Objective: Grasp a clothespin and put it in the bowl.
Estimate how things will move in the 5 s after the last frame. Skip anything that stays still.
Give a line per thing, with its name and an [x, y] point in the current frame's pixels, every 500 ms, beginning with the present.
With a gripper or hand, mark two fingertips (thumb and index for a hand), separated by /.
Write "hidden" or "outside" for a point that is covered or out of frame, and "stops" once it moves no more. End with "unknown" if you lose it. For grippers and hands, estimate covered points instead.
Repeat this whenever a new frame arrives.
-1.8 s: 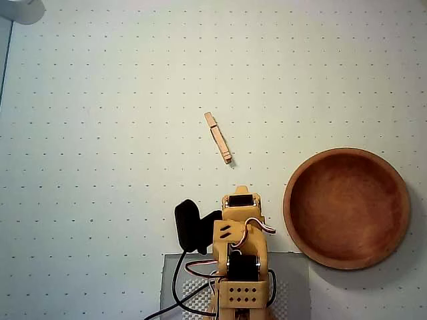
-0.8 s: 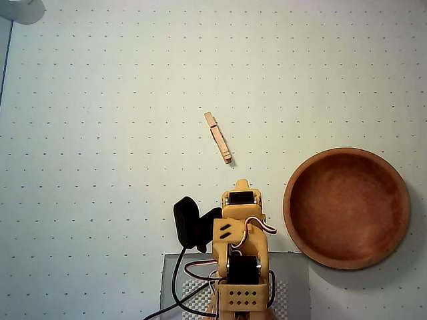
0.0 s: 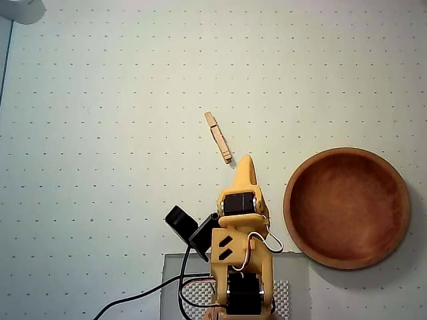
black camera cable: [171, 281] [159, 279] [158, 278] [207, 214] [178, 261] [164, 287] [176, 287] [189, 286] [206, 283] [117, 292] [96, 292]
human hand: outside outside [141, 299]/[155, 286] [179, 230]/[197, 225] outside outside outside outside outside outside outside
gripper: [246, 154]/[246, 154] [246, 154]/[246, 154] [247, 159]/[247, 159] [248, 159]/[248, 159] [247, 159]/[247, 159] [247, 159]/[247, 159] [247, 164]/[247, 164] [249, 146]/[249, 146] [251, 120]/[251, 120] [218, 125]/[218, 125] [208, 125]/[208, 125]

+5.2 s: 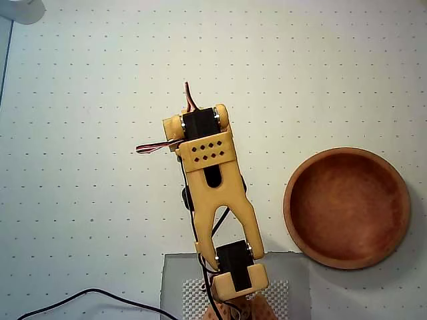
black camera cable: [97, 291] [100, 289] [103, 288] [121, 288] [139, 289] stops
gripper: [203, 144]/[203, 144] [200, 148]/[200, 148] [223, 148]/[223, 148] [233, 125]/[233, 125] [232, 127]/[232, 127] [227, 138]/[227, 138] [226, 139]/[214, 143] [231, 119]/[213, 126] [235, 129]/[217, 134] [226, 135]/[208, 140] [228, 131]/[210, 136]

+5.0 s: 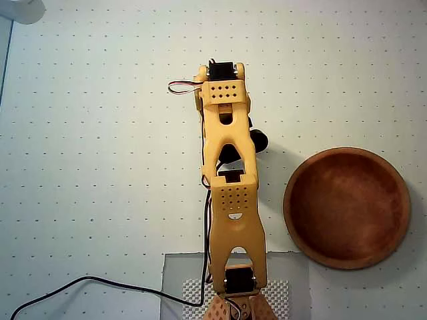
wooden clothespin: hidden [218, 138] hidden hidden hidden hidden hidden hidden hidden [211, 85] [263, 118]
black camera cable: [139, 289] [139, 289] [139, 289] [139, 289] [139, 289] [139, 289] [139, 289] [139, 289] [139, 285] [139, 278] [122, 281]
gripper: [228, 131]/[210, 136] [231, 122]/[214, 127] [227, 125]/[209, 130] [224, 129]/[205, 135] [227, 131]/[203, 138] [233, 138]/[210, 144] [232, 144]/[210, 150] [232, 143]/[227, 145] [227, 117]/[222, 119] [220, 100]/[214, 101] [256, 137]/[249, 138]

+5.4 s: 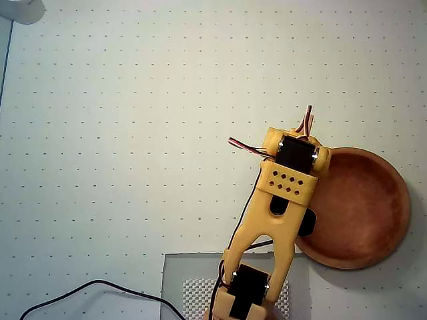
wooden clothespin: [305, 145] hidden hidden hidden hidden hidden hidden [333, 209] stops
black camera cable: [109, 283] [108, 285] [107, 285] [107, 288] [107, 289] [107, 288] [107, 288] [107, 287] [128, 296] [115, 290] [107, 289]
gripper: [303, 162]/[296, 160] [330, 177]/[323, 173] [319, 196]/[313, 193] [342, 205]/[337, 201] [347, 213]/[342, 208] [343, 208]/[338, 204] [341, 208]/[324, 195] [335, 181]/[320, 172] [273, 151]/[273, 151] [234, 82]/[234, 82] [231, 77]/[231, 77]

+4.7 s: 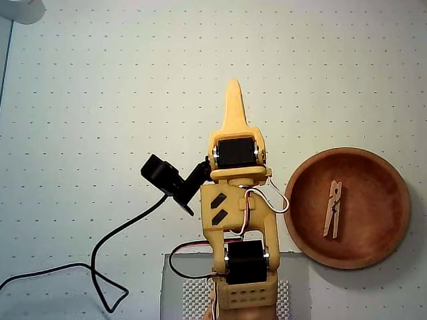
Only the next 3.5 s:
black camera cable: [100, 283] [112, 293] [124, 288] [132, 297] stops
gripper: [232, 77]/[232, 77] [231, 86]/[231, 86] [232, 122]/[232, 122] [244, 143]/[244, 143] [244, 155]/[244, 155] [243, 163]/[243, 163] [242, 188]/[242, 188] [242, 188]/[242, 188]

